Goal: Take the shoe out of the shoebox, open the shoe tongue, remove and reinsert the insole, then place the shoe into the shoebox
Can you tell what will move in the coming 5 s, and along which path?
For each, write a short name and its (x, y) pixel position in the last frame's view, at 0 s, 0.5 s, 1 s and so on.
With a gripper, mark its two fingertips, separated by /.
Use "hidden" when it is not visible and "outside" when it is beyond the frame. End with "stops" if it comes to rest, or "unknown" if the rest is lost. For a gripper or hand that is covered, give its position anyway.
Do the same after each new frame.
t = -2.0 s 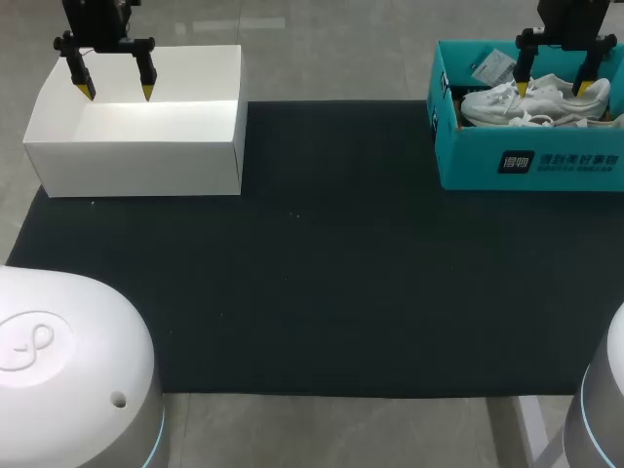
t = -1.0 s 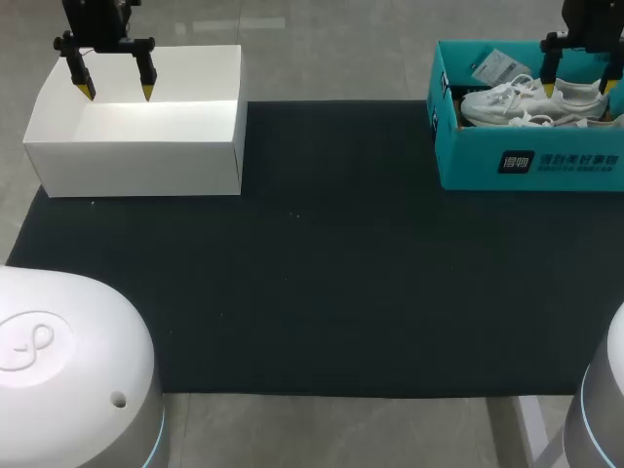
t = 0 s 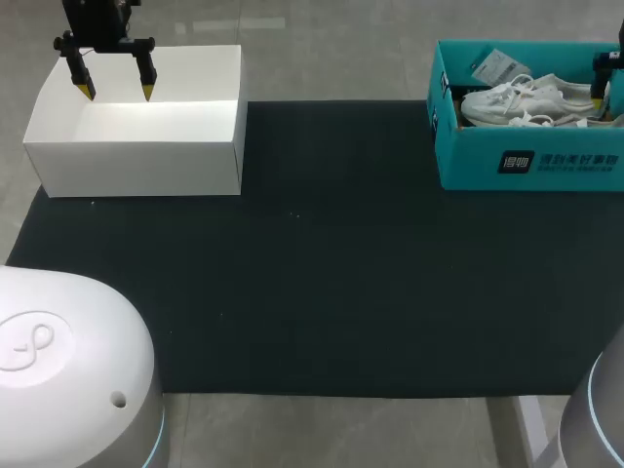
white sneaker: (550, 141) (550, 141) (550, 138) (551, 132) (552, 126) (557, 114) (566, 97) (569, 97) (571, 83) (575, 58) (566, 45)
right gripper: (598, 111)/(622, 110) (595, 126)/(622, 125) (600, 132)/(622, 132) (609, 133)/(622, 133) (619, 133)/(622, 134) (622, 121)/(622, 122) (622, 99)/(622, 100) (622, 98)/(622, 99) (622, 82)/(622, 83) (622, 53)/(622, 54) (622, 36)/(622, 36)

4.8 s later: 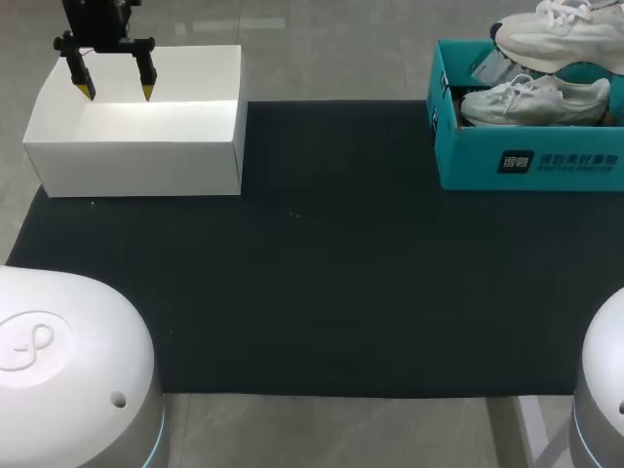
white sneaker: (581, 41) (544, 52) (499, 89) (455, 126) (425, 150) (416, 156) (395, 184) (380, 216) (374, 242) (368, 268) (369, 274)
right gripper: (622, 31)/(622, 32) (622, 42)/(622, 43) (587, 76)/(590, 77) (549, 111)/(556, 112) (524, 134)/(533, 135) (516, 141)/(525, 142) (490, 173)/(499, 175) (470, 207)/(479, 209) (460, 232)/(469, 234) (450, 257)/(459, 258) (441, 264)/(465, 261)

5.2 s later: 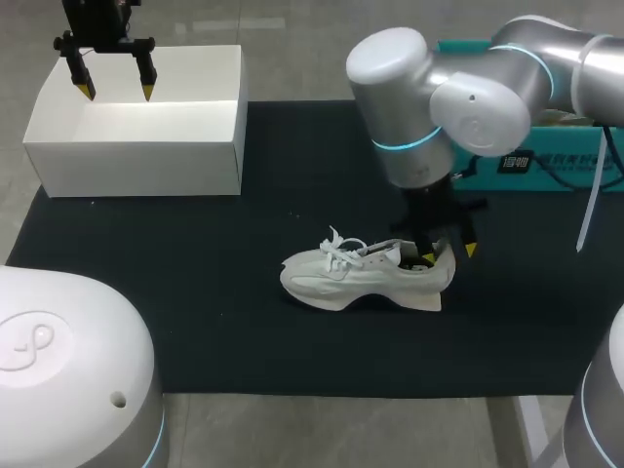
right gripper: (435, 264)/(470, 257) (408, 250)/(460, 219) (412, 253)/(449, 206) (410, 255)/(438, 200) (432, 249)/(444, 194) (450, 247)/(454, 198) (460, 256)/(462, 210) (465, 263)/(465, 217) (465, 270)/(463, 224) (452, 283)/(448, 237) (444, 290)/(442, 243)

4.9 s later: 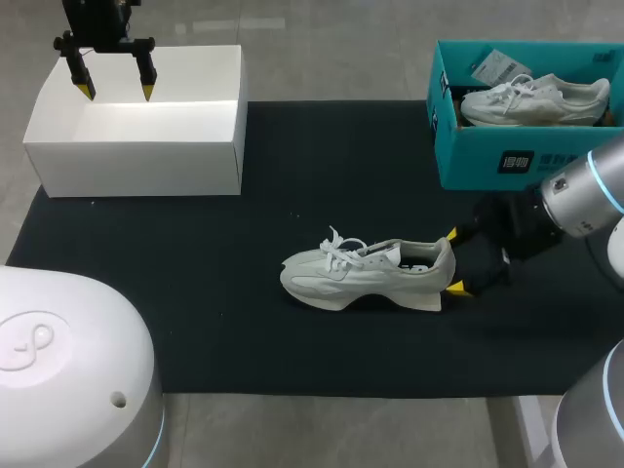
left gripper: (93, 100)/(148, 101) (93, 100)/(148, 101) (93, 100)/(148, 101) (93, 100)/(148, 101) (96, 103)/(152, 103) (112, 113)/(169, 110) (147, 144)/(207, 138) (199, 191)/(260, 183) (254, 219)/(317, 221) (301, 225)/(361, 236) (331, 235)/(388, 248)
right gripper: (446, 290)/(444, 242) (436, 292)/(435, 247) (427, 294)/(426, 253) (421, 295)/(421, 256) stops

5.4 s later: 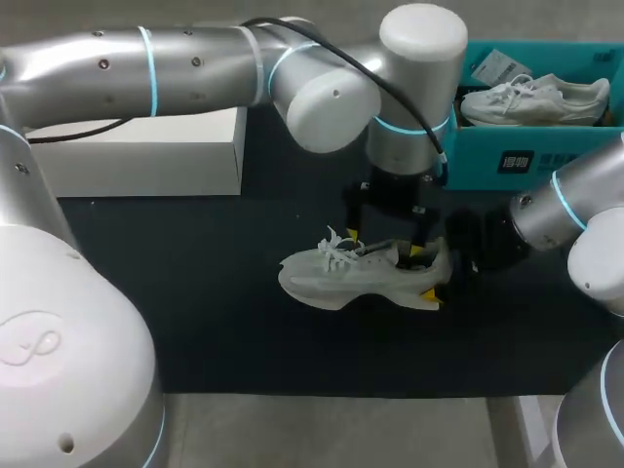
left gripper: (355, 243)/(410, 257) (358, 244)/(398, 254) (361, 245)/(386, 252) (359, 239)/(367, 241) (327, 238)/(332, 238) (299, 246)/(304, 246) (290, 246)/(308, 244) (282, 234)/(323, 247) (308, 213)/(342, 237) (341, 190)/(362, 223) (353, 185)/(371, 219)

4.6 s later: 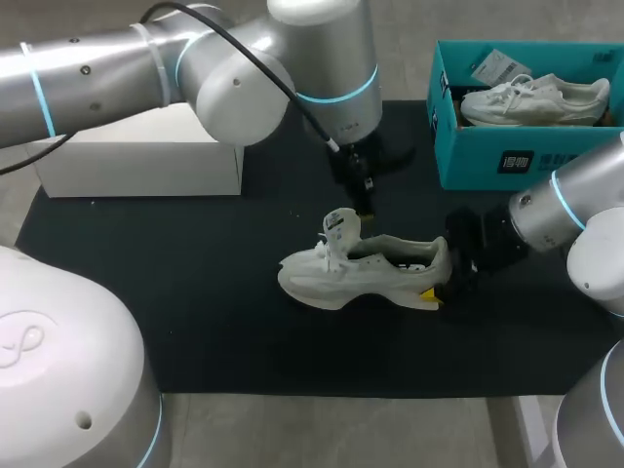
left gripper: (348, 185)/(366, 220) (355, 185)/(372, 219) (373, 199)/(384, 230) (388, 213)/(396, 241) (391, 239)/(395, 264) (390, 251)/(395, 272) (378, 256)/(381, 277) (376, 263)/(379, 284) (379, 265)/(381, 284) (381, 267)/(384, 285) (378, 271)/(380, 281)

